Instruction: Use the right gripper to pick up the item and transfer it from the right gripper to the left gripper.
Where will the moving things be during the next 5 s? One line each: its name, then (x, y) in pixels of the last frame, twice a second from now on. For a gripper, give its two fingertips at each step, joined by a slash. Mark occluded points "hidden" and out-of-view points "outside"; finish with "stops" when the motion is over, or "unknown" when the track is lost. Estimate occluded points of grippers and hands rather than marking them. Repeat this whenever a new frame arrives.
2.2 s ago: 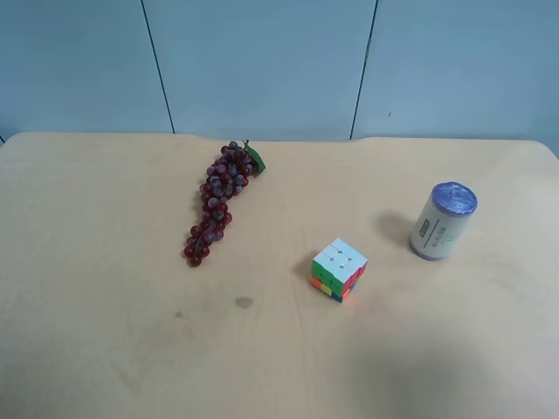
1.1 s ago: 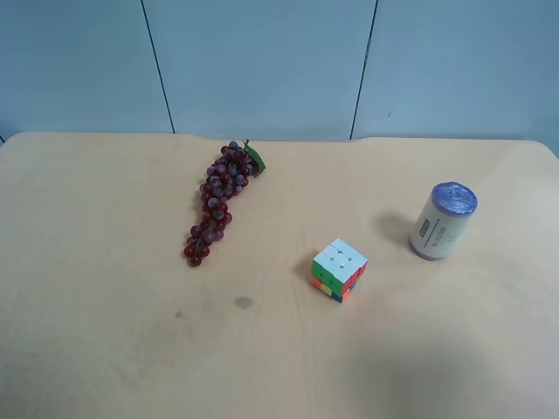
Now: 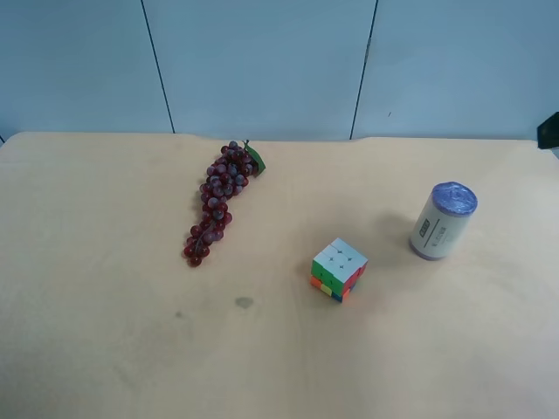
white garbage bag roll with purple ends: (443, 222) (443, 222) (443, 222) (443, 222) (443, 222) (443, 222) (443, 222) (444, 222) (446, 221) (452, 217) (435, 210)
right gripper: outside (452, 193)/(528, 199) (445, 199)/(519, 204) (433, 209)/(503, 211) (422, 218)/(489, 218) (419, 219)/(483, 218) (418, 220)/(476, 218) (427, 220)/(468, 217) (429, 219)/(471, 216) (434, 212)/(477, 212) (419, 201)/(461, 203)

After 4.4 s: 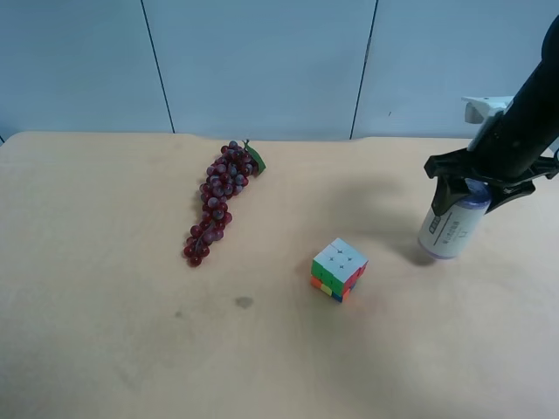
white garbage bag roll with purple ends: (454, 218) (437, 211) (421, 203) (411, 199) (411, 198) (411, 198) (393, 191) (370, 179) (345, 156) (316, 150) (292, 166)
left gripper: outside outside outside outside outside outside outside outside (129, 149)/(98, 201) (158, 124)/(150, 186) (169, 119)/(167, 180)
right gripper: (436, 214)/(479, 213) (421, 202)/(463, 204) (407, 191)/(448, 195) (398, 184)/(439, 189) (398, 184)/(439, 189) (398, 184)/(439, 189) (383, 175)/(422, 183) (364, 158)/(402, 172) (345, 131)/(381, 152) (319, 121)/(348, 149) (296, 140)/(322, 170)

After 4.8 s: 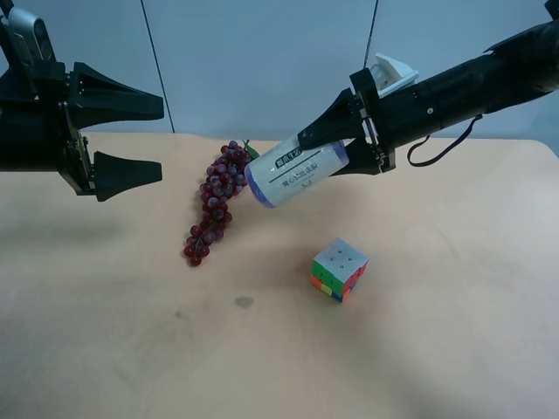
white garbage bag roll with purple ends: (296, 168) (286, 162) (268, 153) (251, 144) (247, 142) (243, 141) stops
left gripper: (163, 108)/(162, 172) (178, 133)/(176, 190) (201, 127)/(199, 183) (224, 121)/(220, 176) (225, 124)/(219, 178) (226, 127)/(217, 180) (226, 127)/(216, 178) (224, 123)/(214, 171) (223, 120)/(212, 165) stops
right gripper: (300, 142)/(327, 171) (290, 136)/(314, 167) (274, 124)/(295, 160) (258, 113)/(278, 153) (253, 110)/(272, 150) (248, 106)/(267, 148) (245, 104)/(265, 146) stops

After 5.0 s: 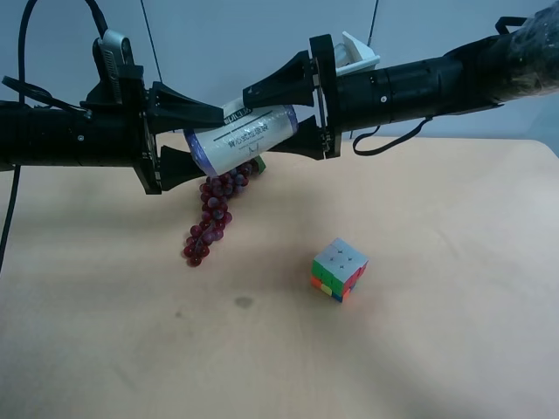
white garbage bag roll with purple ends: (241, 137) (243, 136) (246, 135) (247, 132) (246, 129) (247, 133) (247, 136) (247, 139) (247, 139) (245, 140) (215, 151)
left gripper: (224, 117)/(212, 167) (224, 119)/(213, 166) (224, 120)/(214, 165) (223, 117)/(213, 161) (221, 114)/(210, 158) (221, 118)/(210, 160) (221, 122)/(210, 163) (221, 125)/(210, 164) (221, 125)/(210, 164) (220, 125)/(206, 161) (198, 135)/(175, 157)
right gripper: (244, 99)/(263, 146) (259, 126)/(287, 156) (281, 153)/(317, 165) (344, 155)/(379, 151) (403, 140)/(432, 129) outside outside outside outside outside outside

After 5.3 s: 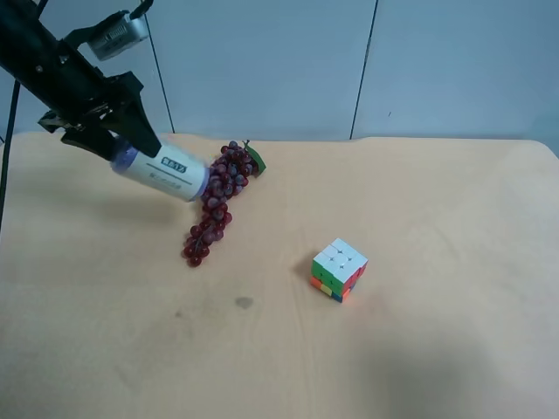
white garbage bag roll with purple ends: (160, 168) (95, 185) (100, 212) (105, 220) (113, 216) (120, 214) stops
left gripper: (156, 152)/(125, 159) (102, 177)/(57, 175) (109, 205)/(67, 196) (113, 214)/(72, 204) (123, 210)/(76, 202) (135, 195)/(70, 191) (135, 145)/(66, 145) (99, 110)/(30, 104) (49, 118)/(0, 109) outside outside

